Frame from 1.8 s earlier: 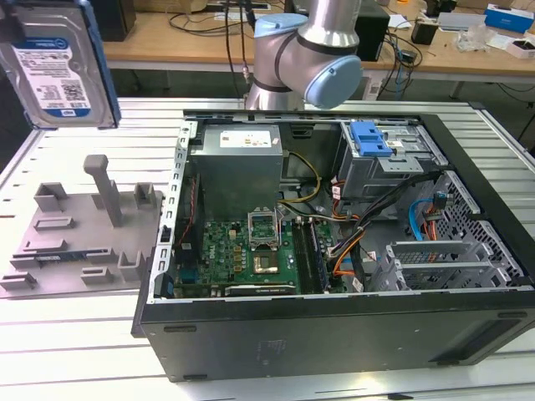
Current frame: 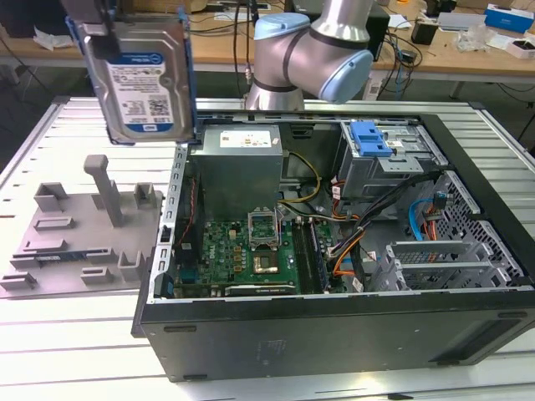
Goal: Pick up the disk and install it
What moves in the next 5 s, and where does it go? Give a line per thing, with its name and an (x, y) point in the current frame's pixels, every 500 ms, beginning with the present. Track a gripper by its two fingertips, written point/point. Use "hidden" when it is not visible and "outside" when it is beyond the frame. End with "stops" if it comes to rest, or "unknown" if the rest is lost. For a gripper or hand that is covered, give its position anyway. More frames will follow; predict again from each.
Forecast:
hard disk in blue caddy: (140, 80) (161, 84) (186, 88) (212, 94) (230, 99) (248, 104) (267, 110) (285, 115) (298, 121) (318, 126) (349, 130)
gripper: (109, 45)/(104, 56) (132, 49)/(127, 60) (157, 53)/(154, 64) (183, 57)/(182, 69) (202, 63)/(202, 76) (221, 68)/(221, 81) (239, 72)/(240, 86) (257, 77)/(259, 91) (266, 83)/(269, 99) (287, 88)/(292, 104) (328, 94)/(335, 110)

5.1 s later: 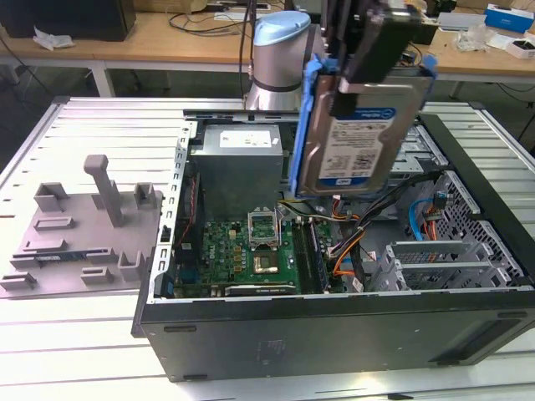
hard disk in blue caddy: (355, 131) (365, 133) (372, 135) (372, 135) (372, 135) (372, 135) (372, 135) (371, 135) (371, 135) (371, 135) (375, 138)
gripper: (333, 95)/(341, 111) (346, 98)/(355, 114) stops

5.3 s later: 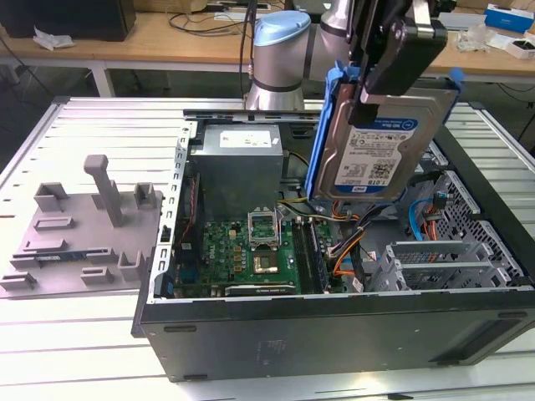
hard disk in blue caddy: (377, 140) (391, 146) (406, 152) (420, 158) (436, 163) (453, 167) (474, 171) (488, 173) (492, 175) (497, 176) (497, 177)
gripper: (352, 102)/(358, 120) (360, 107)/(367, 126) (373, 114)/(381, 133) (391, 121)/(400, 141) (410, 127)/(421, 147) (432, 131)/(445, 152) (454, 134)/(468, 156) (471, 137)/(486, 159) (479, 140)/(495, 161) stops

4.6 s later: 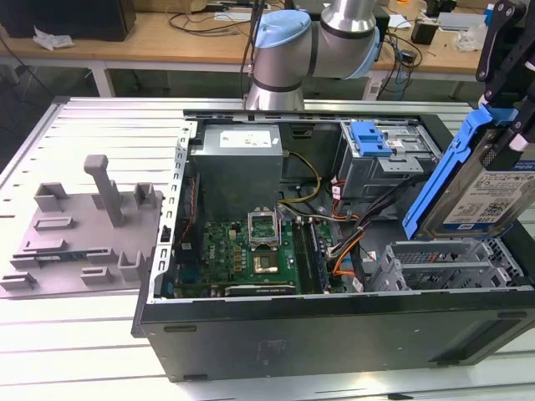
hard disk in blue caddy: (497, 176) (496, 177) (495, 178) (494, 179) (493, 181) (492, 183) (492, 185) (490, 187) (489, 189) (487, 191) (486, 192)
gripper: (479, 140)/(495, 161) (479, 140)/(495, 162) (478, 141)/(494, 162) (476, 143)/(492, 164) (476, 145)/(491, 167) (475, 148)/(491, 170) (474, 150)/(490, 172) (472, 153)/(488, 175) (471, 154)/(487, 176) (470, 156)/(485, 178) (469, 159)/(484, 180)

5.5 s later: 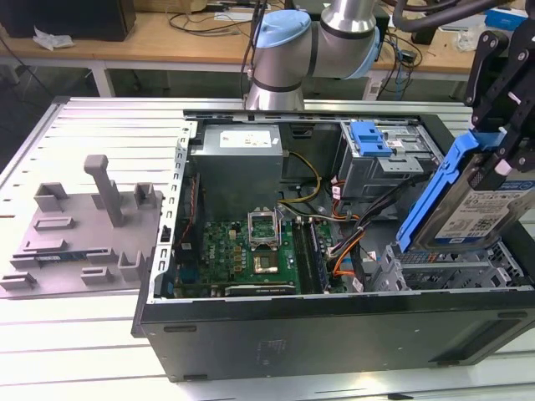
hard disk in blue caddy: (485, 194) (481, 198) (478, 202) (476, 205) (473, 209) (470, 215) (466, 221) (463, 228) (460, 235) (457, 240) (456, 242)
gripper: (467, 161)/(483, 183) (465, 165)/(480, 187) (462, 171)/(476, 192) (460, 174)/(474, 196) (458, 178)/(471, 199) (454, 185)/(467, 207) (451, 192)/(464, 213) (447, 203)/(459, 225) (444, 212)/(456, 234) (442, 215)/(456, 242) (441, 211)/(459, 244)

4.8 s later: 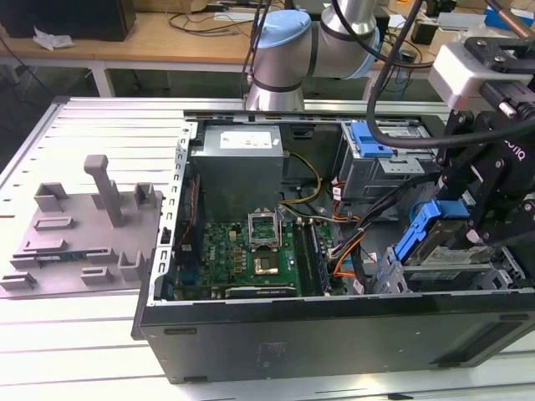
hard disk in blue caddy: (456, 242) (445, 255) (430, 275) stops
gripper: (441, 211)/(459, 244) (440, 208)/(460, 246) (438, 202)/(464, 251) (438, 203)/(465, 251) (438, 203)/(465, 251) (438, 203)/(465, 252) (433, 195)/(459, 241) (424, 180)/(448, 221) (428, 164)/(451, 201) (438, 163)/(461, 200) (447, 176)/(474, 212)

